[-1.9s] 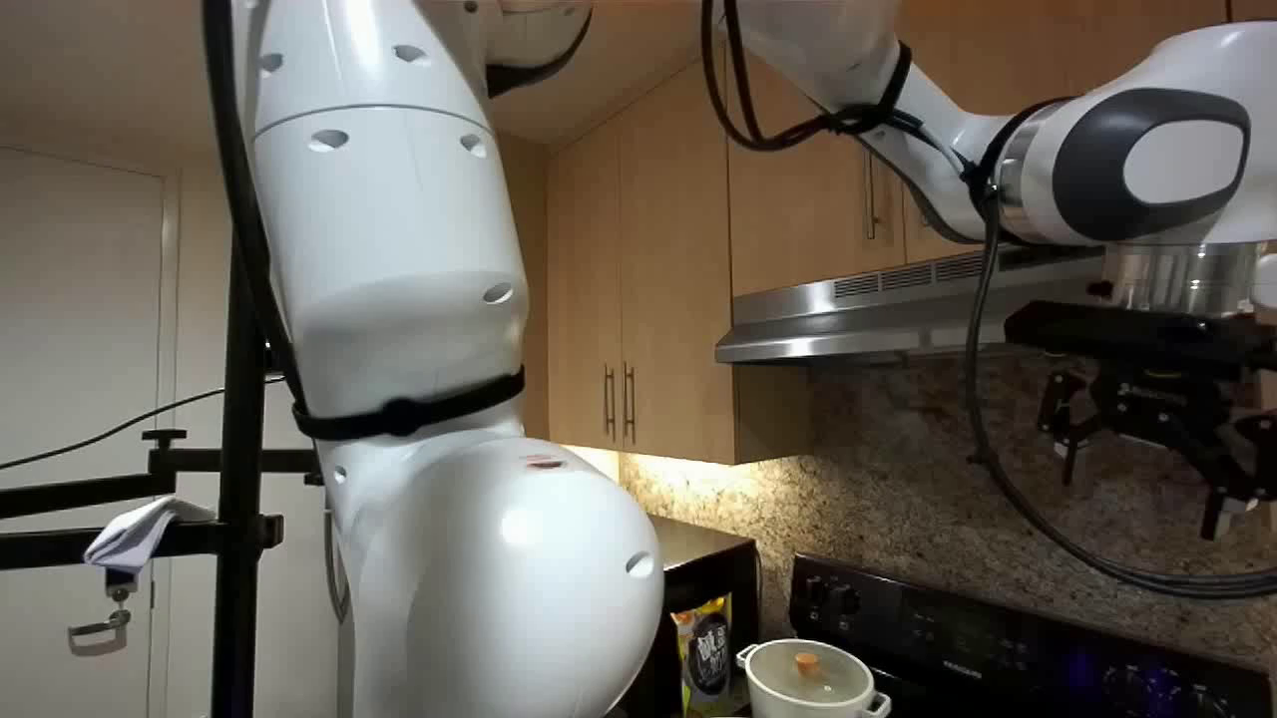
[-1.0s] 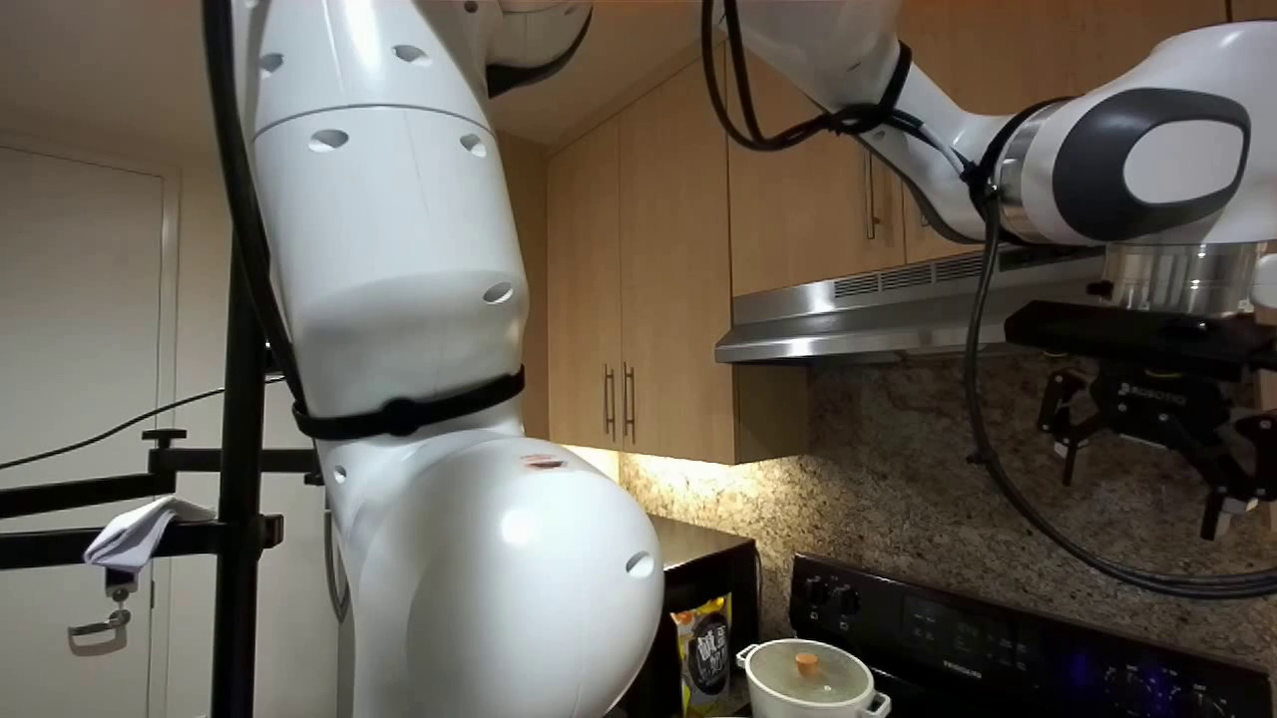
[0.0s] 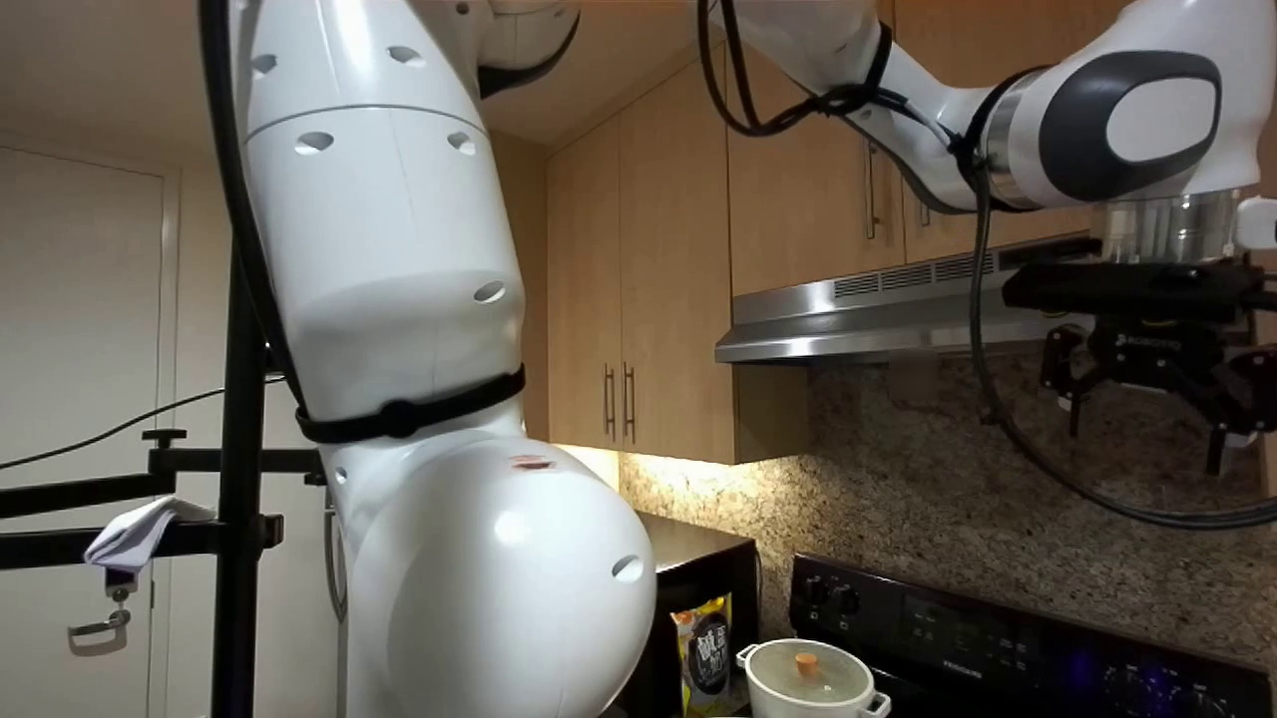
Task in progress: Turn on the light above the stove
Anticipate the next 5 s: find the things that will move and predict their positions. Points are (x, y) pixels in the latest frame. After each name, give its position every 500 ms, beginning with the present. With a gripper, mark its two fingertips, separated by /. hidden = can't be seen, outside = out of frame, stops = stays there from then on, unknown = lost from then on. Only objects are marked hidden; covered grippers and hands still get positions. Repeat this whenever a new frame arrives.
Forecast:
gripper: (1213, 473)/(1086, 440) (1264, 341)/(1126, 335) (1223, 233)/(1106, 245) (1104, 206)/(1016, 220) (1082, 213)/(999, 226) (1087, 241)/(1005, 251) (1087, 245)/(1008, 257) (1058, 249)/(985, 262) (1048, 248)/(978, 261) (1058, 252)/(987, 265) (1076, 254)/(1003, 268)

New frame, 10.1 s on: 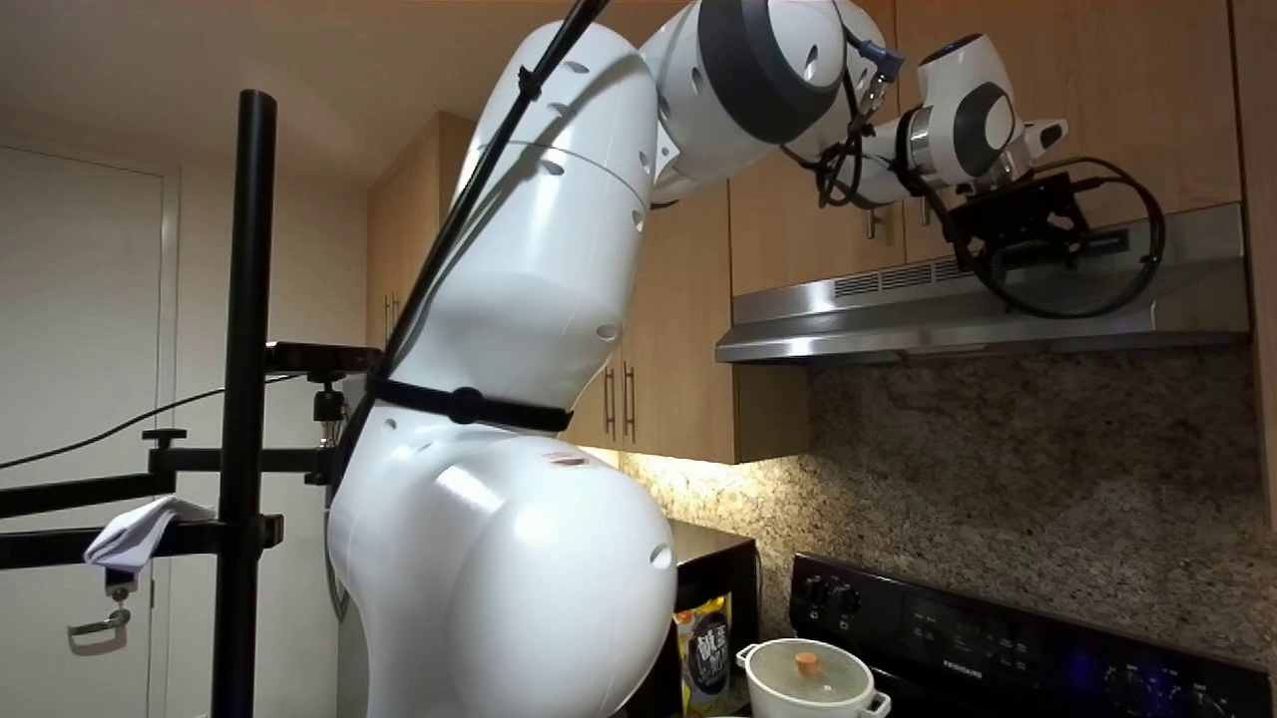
gripper: (1068, 267)/(996, 285) (1069, 264)/(997, 282) (1067, 257)/(996, 276) (1064, 256)/(993, 275) (1060, 253)/(989, 272) (1058, 253)/(987, 272) (1030, 253)/(963, 271) (1027, 247)/(962, 264) (1036, 225)/(972, 246) (950, 305)/(895, 311) (977, 446)/(922, 443)

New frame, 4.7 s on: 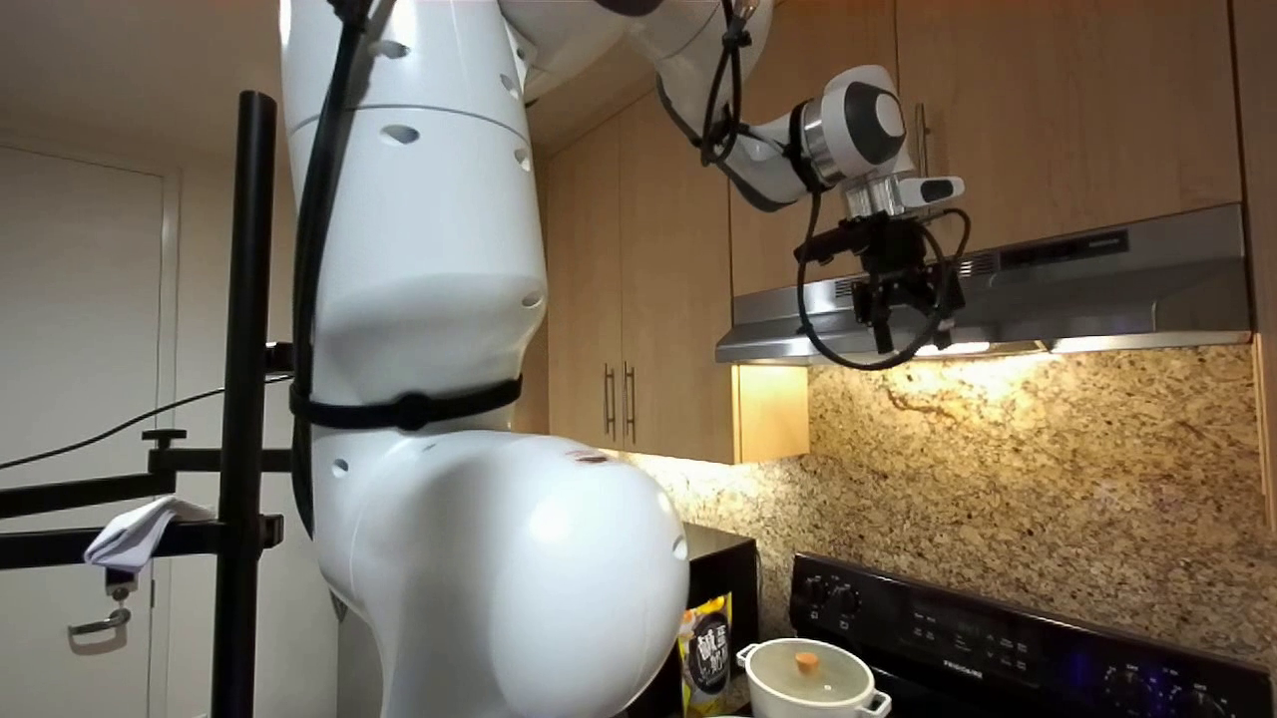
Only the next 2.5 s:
gripper: (943, 345)/(890, 347) (977, 489)/(922, 482) (973, 538)/(914, 519) (989, 540)/(927, 518) stops

